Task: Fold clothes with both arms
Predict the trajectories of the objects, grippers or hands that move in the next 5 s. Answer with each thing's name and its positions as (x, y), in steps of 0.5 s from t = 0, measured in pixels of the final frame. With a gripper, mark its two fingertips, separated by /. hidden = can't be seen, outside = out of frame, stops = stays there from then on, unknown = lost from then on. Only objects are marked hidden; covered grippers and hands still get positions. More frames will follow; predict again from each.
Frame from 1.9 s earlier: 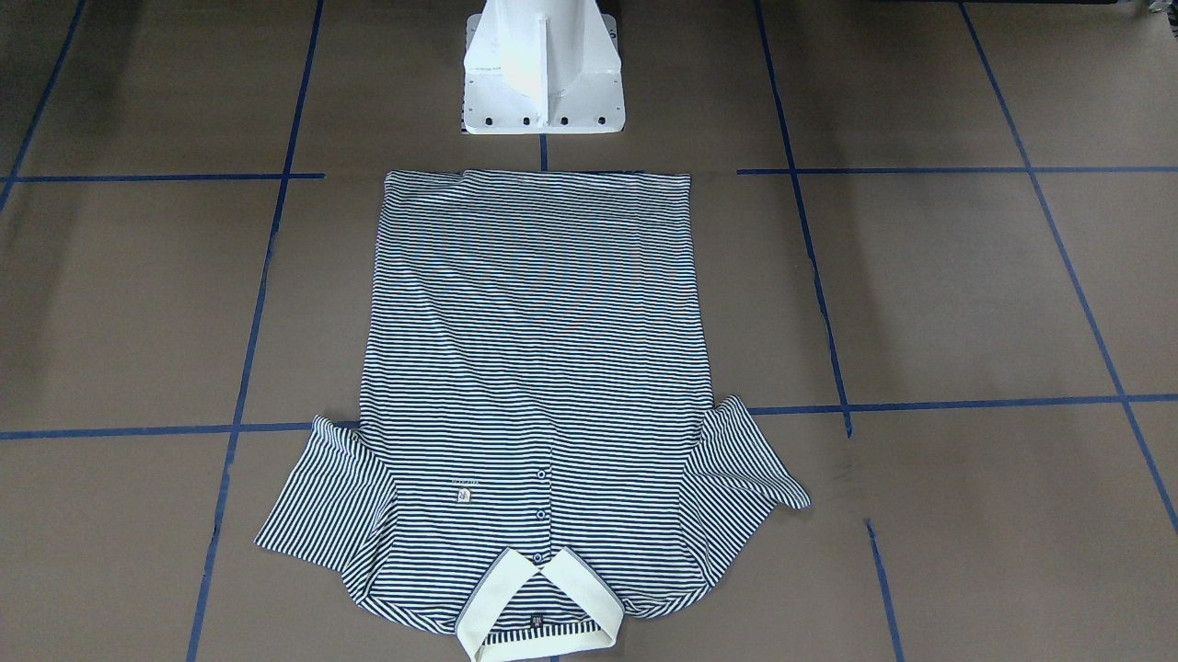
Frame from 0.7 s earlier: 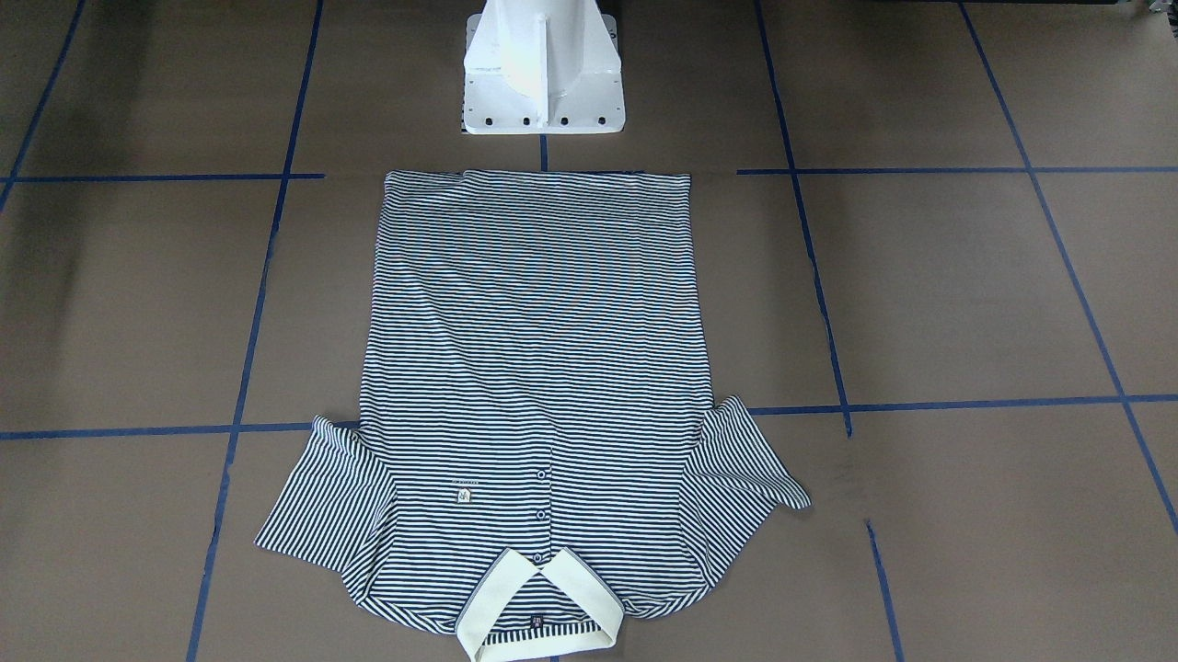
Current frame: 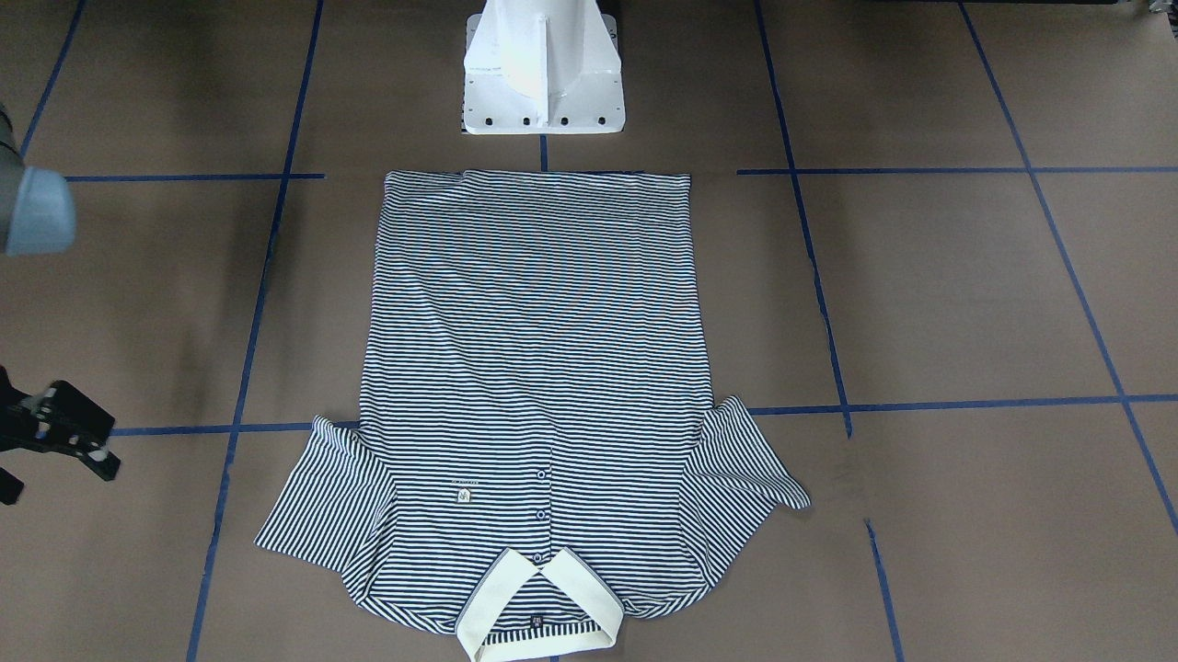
robot's right gripper: (109, 473)/(20, 495) (235, 523)/(184, 534) (275, 531)/(236, 538) (277, 532)/(244, 537) (275, 533)/(242, 537) (278, 531)/(246, 536) (277, 534)/(248, 538) (279, 536)/(250, 540) (265, 541)/(265, 541) (278, 535)/(278, 535) (401, 508)/(401, 508)

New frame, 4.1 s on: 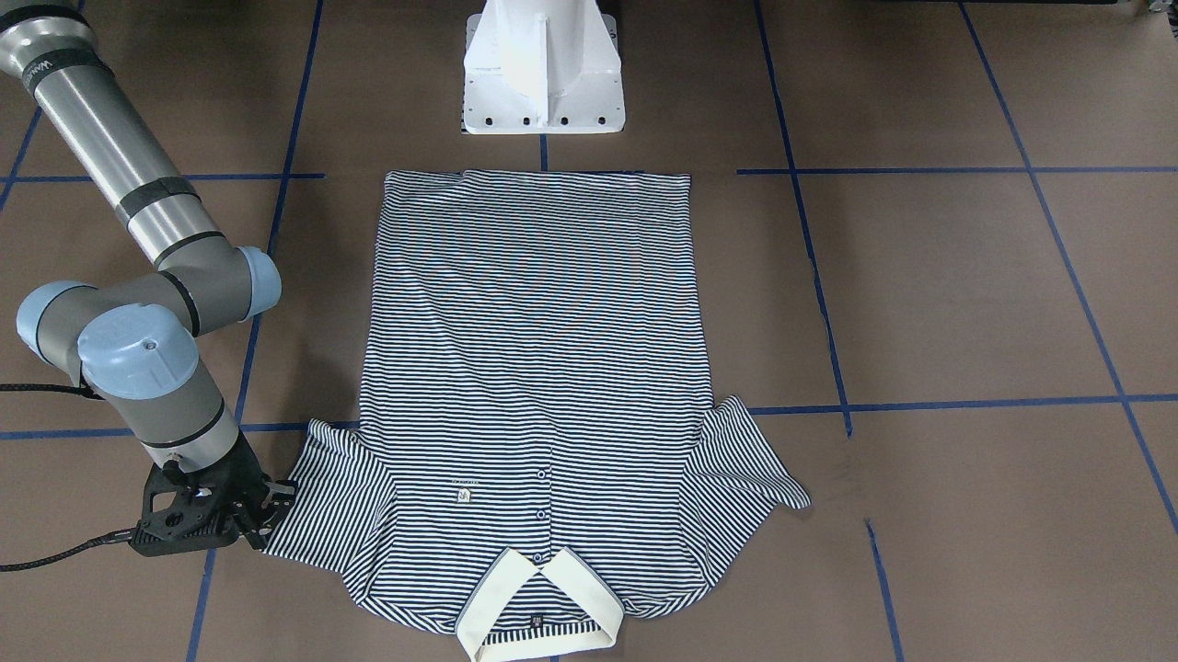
robot's left gripper: outside outside outside outside outside outside outside outside outside outside (1110, 395)/(1024, 363)
robot's right gripper: (265, 542)/(265, 542) (297, 526)/(297, 526) (428, 509)/(428, 509) (459, 508)/(459, 508) (466, 508)/(466, 508) (478, 504)/(478, 504) (490, 491)/(490, 491) (510, 496)/(471, 492) (502, 508)/(419, 511) (341, 512)/(248, 535) (74, 514)/outside

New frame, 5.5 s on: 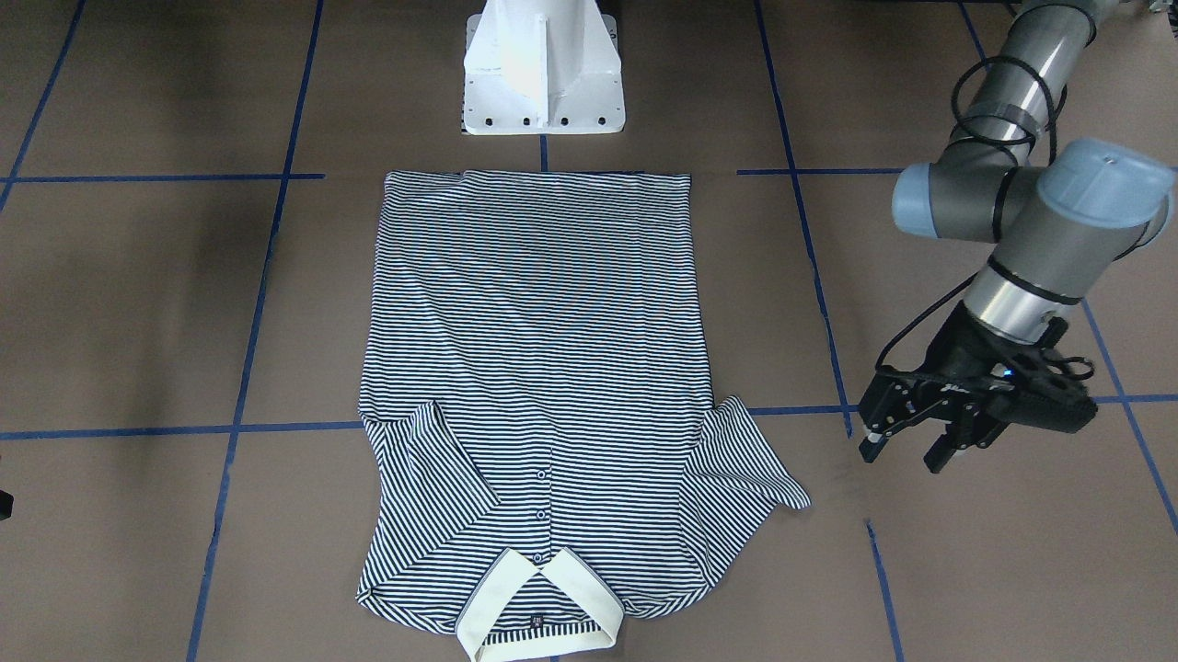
robot's left gripper: (933, 466)/(870, 455) (845, 509)/(794, 503) (825, 509)/(784, 506) (812, 501)/(772, 498) (801, 501)/(770, 498) (779, 499)/(778, 499) (727, 481)/(726, 481) (628, 474)/(627, 474) (617, 476)/(596, 479) (660, 408)/(589, 402) (702, 277)/(630, 260)
robot's right gripper: (8, 511)/outside (3, 510)/outside (2, 509)/outside outside outside outside outside (2, 507)/outside (6, 505)/outside (99, 448)/(1, 483) (288, 252)/(217, 273)

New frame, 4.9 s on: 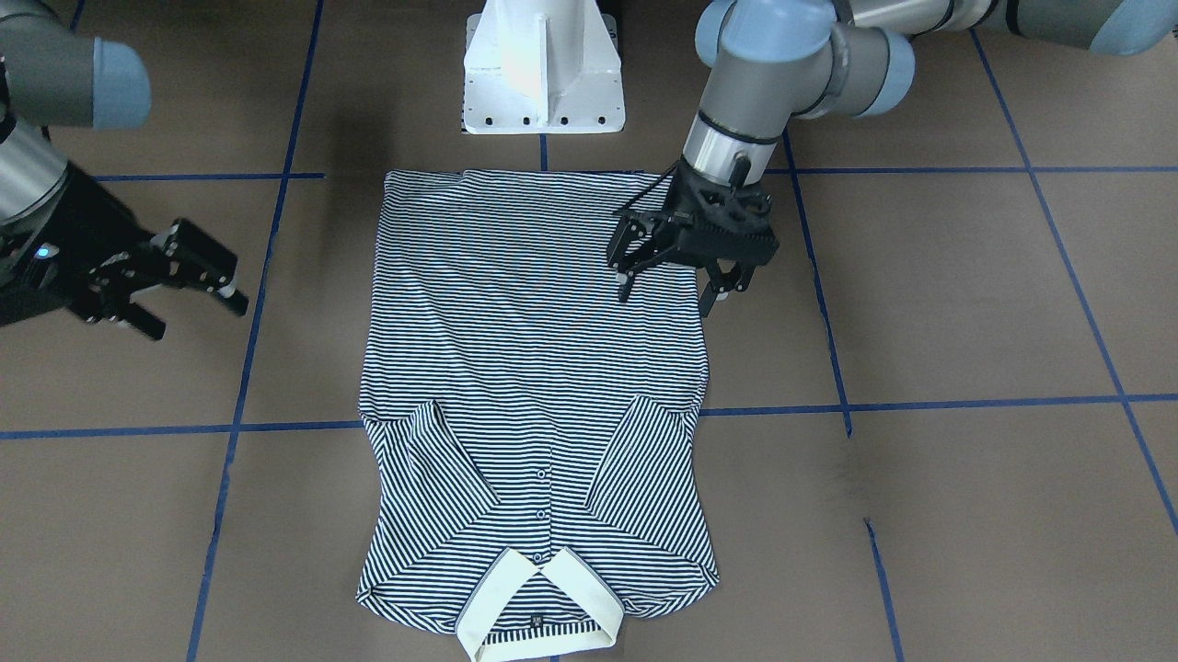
robot's left gripper: (696, 316)/(623, 303) (711, 197)/(646, 180) (697, 139)/(643, 131) (698, 154)/(660, 154) (699, 163)/(667, 163) (700, 171)/(673, 172) (701, 177)/(674, 179) (692, 180)/(670, 182) (688, 183)/(674, 184) (681, 182)/(679, 182) (677, 179)/(676, 179)
robot's right gripper: (244, 310)/(167, 334) (368, 159)/(308, 170) (394, 135)/(339, 141) (395, 136)/(340, 141) (395, 137)/(339, 143) (395, 139)/(338, 145) (395, 140)/(338, 146) (394, 141)/(337, 146) (394, 142)/(337, 147) (393, 147)/(338, 151) (394, 169)/(362, 168)

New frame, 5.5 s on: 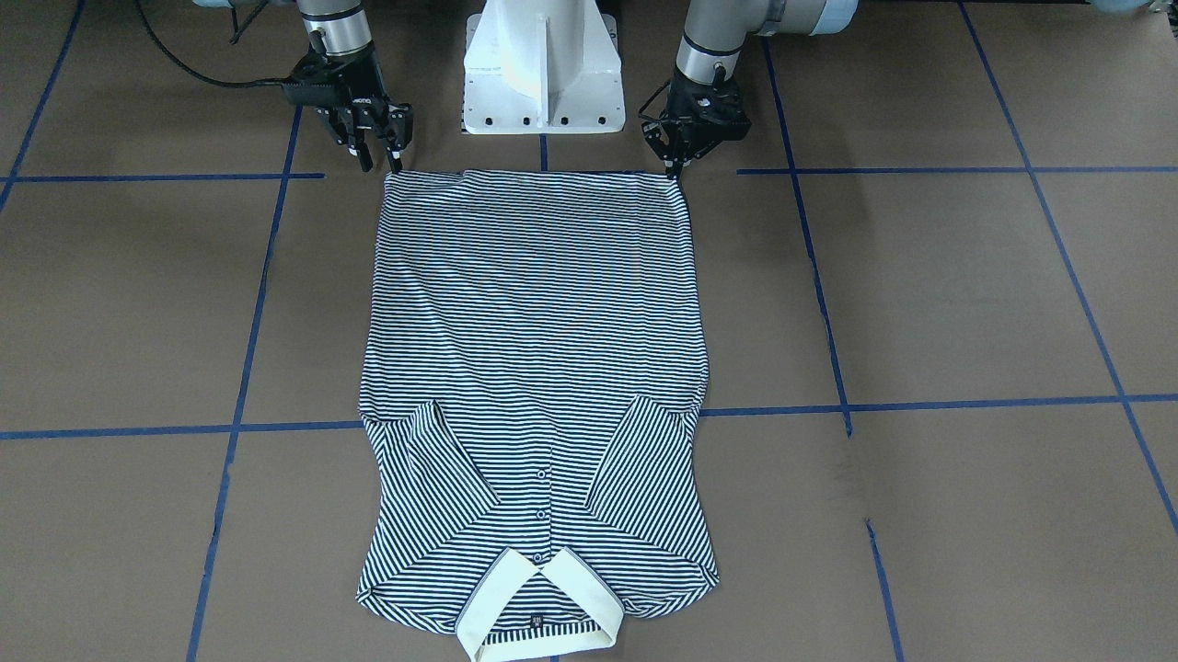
striped polo shirt with white collar: (537, 410) (537, 410) (537, 410) (537, 407) (535, 356) (533, 305) (533, 293) (537, 342) (540, 390) (541, 403) (541, 404)
robot's left gripper: (672, 178)/(670, 178) (671, 178)/(670, 178) (672, 179)/(670, 179) (671, 179)/(670, 179) (665, 159)/(664, 159) (673, 42)/(671, 42) (703, 66)/(702, 66) (732, 187)/(730, 187) (732, 331)/(730, 331) (734, 440)/(733, 440) (744, 459)/(737, 459)
robot's right gripper: (398, 173)/(370, 171) (410, 178)/(383, 176) (411, 181)/(390, 179) (399, 182)/(398, 182) (394, 167)/(393, 167) (366, 61)/(364, 61) (372, 70)/(370, 70) (356, 189)/(354, 188) (344, 357)/(342, 356) (355, 475)/(353, 474) (362, 494)/(352, 492)

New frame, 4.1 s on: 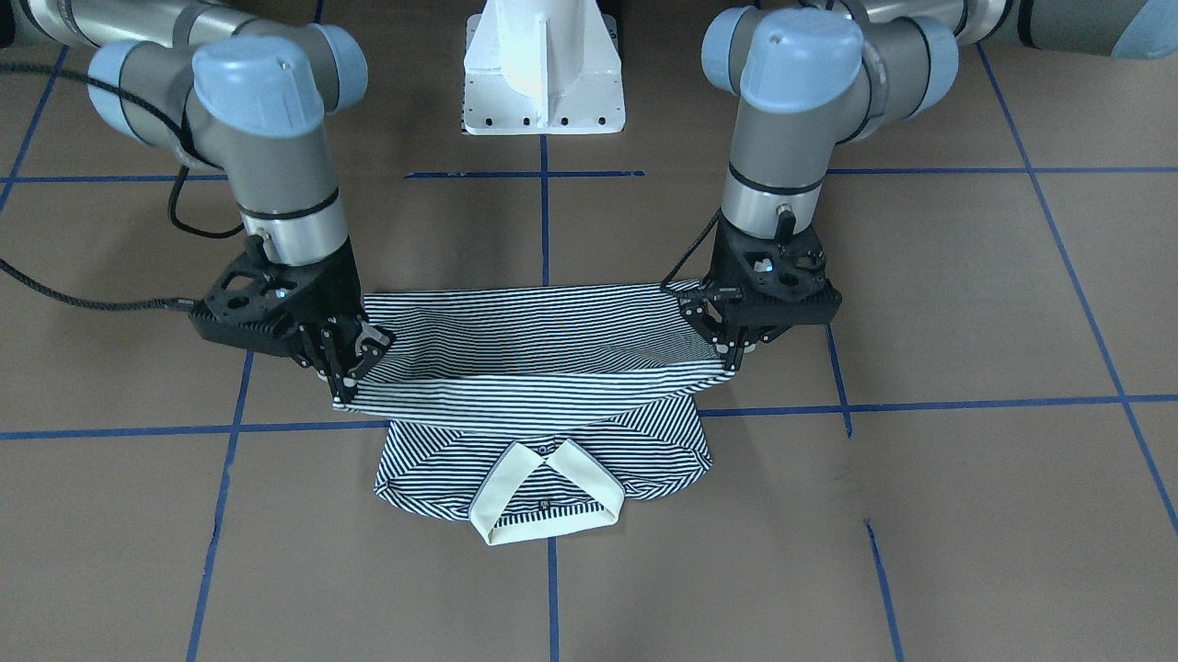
striped polo shirt with white collar: (541, 403) (541, 403) (541, 404) (541, 405) (541, 405) (541, 405) (543, 406) (545, 407) (567, 420) (627, 455) (687, 490)
robot's left gripper: (730, 363)/(729, 363) (738, 452)/(736, 452) (751, 457)/(730, 457) (788, 391)/(720, 378) (750, 316)/(704, 308) (712, 305)/(686, 303) (703, 304)/(681, 303) (687, 299)/(686, 299) (755, 356)/(754, 356) (834, 487)/(833, 487) (898, 579)/(893, 579)
robot's right gripper: (348, 395)/(346, 395) (355, 486)/(353, 486) (369, 494)/(349, 489) (377, 493)/(308, 490) (320, 487)/(238, 495) (309, 482)/(227, 491) stops

